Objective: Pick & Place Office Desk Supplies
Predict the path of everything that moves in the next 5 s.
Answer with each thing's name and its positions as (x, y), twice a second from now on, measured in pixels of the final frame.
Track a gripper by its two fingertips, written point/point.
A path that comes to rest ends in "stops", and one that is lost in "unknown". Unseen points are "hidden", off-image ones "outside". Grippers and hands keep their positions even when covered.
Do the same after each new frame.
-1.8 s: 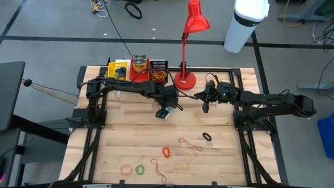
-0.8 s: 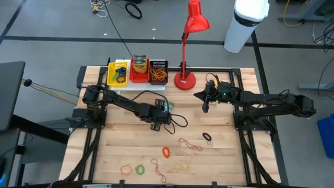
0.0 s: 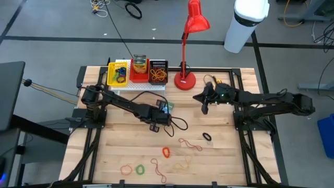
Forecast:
yellow and green crayon box: (168, 108) (171, 109) (172, 110) stops
robot's left gripper: (163, 114)/(163, 114) (165, 111)/(165, 111) (166, 111)/(166, 111) (167, 110)/(167, 111) (167, 110)/(167, 114) (167, 107)/(166, 118) (167, 111)/(166, 118) stops
robot's right gripper: (193, 98)/(193, 97) (182, 113)/(183, 105) (173, 119)/(175, 109) (171, 115)/(172, 110) (170, 117)/(171, 113) (170, 118)/(171, 114) (170, 118)/(170, 114) (170, 118)/(170, 114) (169, 118)/(170, 114) (169, 118)/(170, 114) (169, 119)/(171, 111)

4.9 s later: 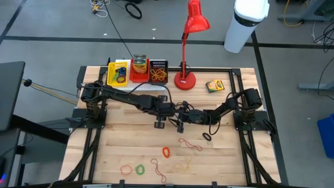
yellow and green crayon box: (174, 111) hidden hidden hidden (142, 68) (142, 70) (141, 72) (140, 72) stops
robot's left gripper: (167, 111)/(166, 115) (164, 110)/(164, 114) (151, 102)/(151, 106) (139, 77)/(139, 81) (139, 68)/(139, 72) (140, 69)/(140, 72) (140, 66)/(140, 74) (140, 64)/(140, 72) (136, 65)/(137, 70) (154, 91)/(154, 91) (158, 106)/(158, 106)
robot's right gripper: (169, 118)/(170, 112) (174, 116)/(177, 106) (178, 113)/(179, 110) (178, 114)/(179, 112) (178, 113)/(179, 112) (178, 113)/(179, 112) (178, 113)/(179, 112) (178, 113)/(179, 112) (178, 113)/(179, 112) (178, 114)/(178, 113) (182, 119)/(182, 119)

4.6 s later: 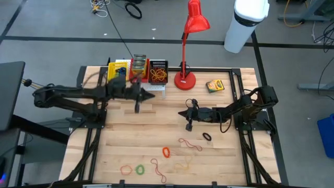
long red rubber band: (190, 145) (190, 145) (190, 145) (190, 144) (186, 133) (174, 98) (167, 80) (163, 77) (159, 74) stops
robot's left gripper: (155, 95)/(155, 96) (159, 108)/(159, 108) (163, 114)/(163, 114) (164, 113)/(164, 114) (153, 101)/(153, 101) stops
robot's right gripper: (178, 113)/(178, 113) (184, 123)/(184, 123) (194, 146)/(195, 139) (194, 146)/(195, 144) (188, 133)/(188, 133) (172, 94)/(172, 94) (162, 70)/(162, 70) (159, 70)/(161, 68) (159, 71)/(160, 69) (158, 71)/(159, 70) (155, 70)/(160, 67)

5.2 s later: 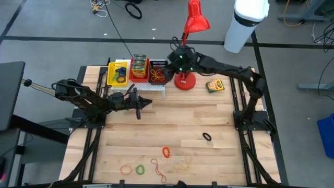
robot's left gripper: (152, 101)/(152, 101) (153, 109)/(153, 109) (158, 129)/(158, 129) (144, 155)/(144, 159) (141, 164)/(141, 169) (139, 160)/(139, 161) (135, 120)/(135, 120) (116, 78)/(116, 78) (114, 70)/(115, 71) (115, 74)/(121, 78) (127, 86)/(130, 91)
robot's right gripper: (161, 72)/(164, 68) (175, 94)/(175, 93) (185, 98)/(185, 98) (184, 100)/(184, 100) (184, 99)/(184, 99) stops

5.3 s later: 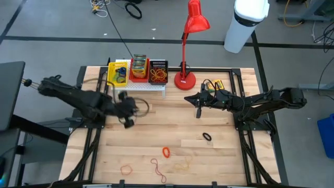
thin orange rubber band: (126, 170) (127, 170) (127, 169) (128, 169) (129, 167) hidden hidden (160, 73) stops
robot's left gripper: (139, 108)/(139, 110) (139, 146)/(139, 146) (125, 166)/(126, 172) (126, 165)/(127, 169) (132, 158)/(132, 158) (147, 112)/(147, 112) (158, 67)/(158, 67) (159, 67)/(161, 69) (162, 75)/(164, 79) (159, 110)/(159, 110) (156, 109)/(156, 109)
robot's right gripper: (184, 98)/(184, 98) (184, 99)/(184, 99) (184, 99)/(184, 99) (184, 99)/(184, 99) (184, 100)/(184, 99) (184, 100)/(184, 99) (184, 100)/(184, 99) (184, 100)/(184, 99) (184, 99)/(184, 98) (184, 103)/(184, 102) (200, 125)/(200, 125)

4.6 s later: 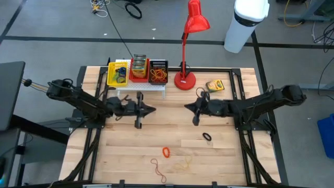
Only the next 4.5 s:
black hair tie: (207, 137) hidden (207, 137) (205, 136) (190, 120) (181, 112) (180, 116) (179, 121) stops
robot's left gripper: (156, 109)/(156, 109) (156, 108)/(156, 109) (156, 108)/(156, 109) (156, 108)/(156, 108) (164, 108)/(164, 112) (175, 108)/(176, 114) (176, 111)/(176, 117) (175, 116)/(174, 123) stops
robot's right gripper: (184, 106)/(184, 105) (205, 131)/(205, 130) (209, 139)/(213, 136) (208, 136)/(208, 136) (194, 119)/(194, 119) (184, 110)/(185, 110) (184, 110)/(184, 110) (183, 120)/(185, 116) (181, 119)/(182, 114) (182, 119)/(182, 117)

